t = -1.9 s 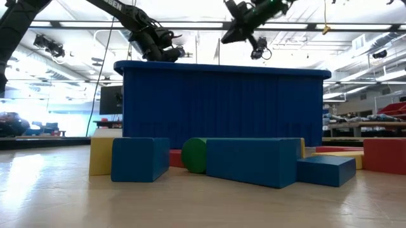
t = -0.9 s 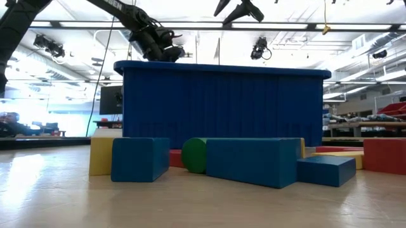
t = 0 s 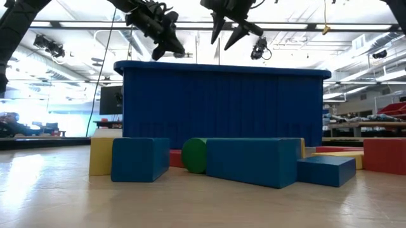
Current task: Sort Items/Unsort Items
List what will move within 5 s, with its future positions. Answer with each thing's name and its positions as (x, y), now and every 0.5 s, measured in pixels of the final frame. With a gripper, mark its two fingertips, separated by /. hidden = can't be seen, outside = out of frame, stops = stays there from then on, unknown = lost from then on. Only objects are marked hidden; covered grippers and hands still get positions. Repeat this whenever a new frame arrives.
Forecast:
robot's left gripper: (184, 52)/(185, 50) (190, 25)/(190, 24) (193, 8)/(193, 7) outside outside outside stops
robot's right gripper: (213, 44)/(225, 51) (211, 53)/(222, 58) (213, 59)/(220, 62) (216, 60)/(217, 61) (215, 69)/(215, 69) (206, 43)/(215, 47) (209, 47)/(215, 52) (207, 61)/(216, 67) (209, 73)/(210, 74) (210, 80)/(210, 81) (210, 85)/(210, 85)

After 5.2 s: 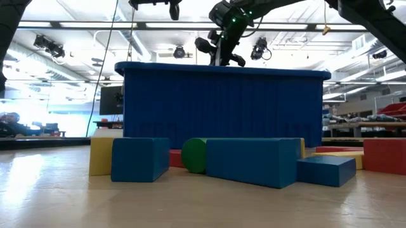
robot's left gripper: outside outside outside (198, 18)/(198, 18) (178, 26)/(178, 26) (174, 21)/(174, 21) (159, 47)/(159, 47) (165, 53)/(165, 53) (165, 52)/(165, 52) (165, 58)/(165, 58) (165, 57)/(165, 57)
robot's right gripper: (211, 87)/(211, 87) (206, 74)/(211, 75) (214, 30)/(221, 37) (251, 40)/(252, 45) (259, 69)/(261, 74) (252, 68)/(254, 73) (261, 75)/(262, 79) (271, 98)/(271, 98) (267, 91)/(267, 91) (265, 86)/(265, 86) (265, 87)/(265, 87)

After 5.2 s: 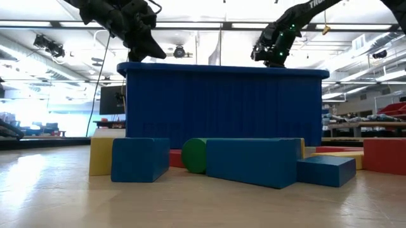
robot's left gripper: (166, 55)/(166, 55) (174, 18)/(174, 18) (162, 38)/(165, 36) (158, 69)/(161, 68) (160, 63)/(162, 64) (160, 79)/(161, 80) (162, 69)/(162, 69) (159, 67)/(159, 67) (157, 68)/(157, 68) (153, 66)/(153, 66) (154, 70)/(154, 70)
robot's right gripper: (265, 89)/(265, 89) (264, 91)/(264, 91) (265, 90)/(265, 90) (264, 90)/(264, 90) (264, 90)/(264, 90) (265, 90)/(265, 90) (264, 81)/(264, 81) (264, 78)/(264, 78) (264, 79)/(264, 79) (264, 77)/(264, 77) (268, 79)/(268, 79)

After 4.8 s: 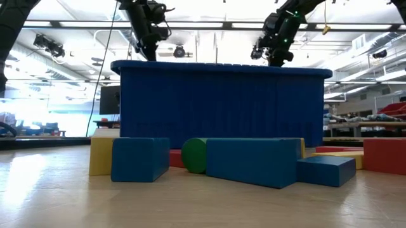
short gray divider panel: (216, 75) (215, 77) (215, 81) stops
robot's left gripper: (153, 69)/(153, 69) (154, 74)/(154, 74) (155, 82)/(155, 82) (155, 93)/(155, 93) (156, 94)/(156, 94) (153, 92)/(154, 92) (158, 87)/(159, 87) (163, 86)/(163, 86) (163, 86)/(163, 86) (164, 86)/(164, 85) (160, 91)/(161, 91)
robot's right gripper: (266, 78)/(266, 78) (270, 80)/(270, 80) (269, 90)/(269, 90) (269, 96)/(269, 96) (269, 97)/(269, 98) (259, 74)/(260, 75) (214, 34)/(214, 34) (213, 50)/(213, 50) (223, 35)/(225, 38) (251, 84)/(253, 86) (250, 95)/(251, 96)

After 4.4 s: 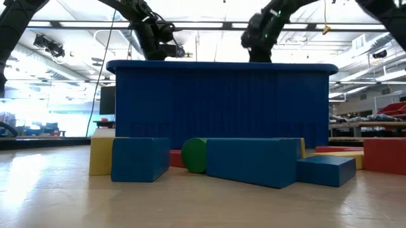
blue plastic bin: (222, 105) (222, 105) (221, 104) (219, 102) (215, 99) (212, 98) stops
short gray divider panel: (215, 84) (215, 82) (215, 80) (214, 77) (212, 76) stops
robot's left gripper: (164, 86)/(165, 85) (162, 88)/(163, 87) (159, 91)/(159, 91) (153, 85)/(153, 85) (159, 85)/(159, 85) (163, 85)/(163, 84) (178, 53)/(178, 53) (188, 18)/(188, 18) outside outside outside
robot's right gripper: (248, 75)/(250, 78) (250, 94)/(252, 96) (254, 91)/(254, 91) (255, 83)/(255, 83) (252, 80)/(253, 81) (248, 76)/(250, 81) (250, 80)/(250, 80) stops

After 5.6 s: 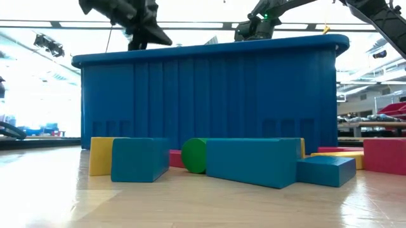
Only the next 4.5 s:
robot's left gripper: (172, 44)/(172, 44) (168, 69)/(168, 69) (174, 62)/(174, 62) (176, 57)/(177, 56) (178, 54)/(178, 54) (178, 54)/(178, 54) (178, 54)/(178, 54) (185, 29)/(185, 28) (184, 37)/(187, 31) (194, 59)/(202, 50)
robot's right gripper: (248, 81)/(248, 81) (245, 79)/(245, 79) (244, 78)/(244, 79) (243, 78)/(243, 79) stops

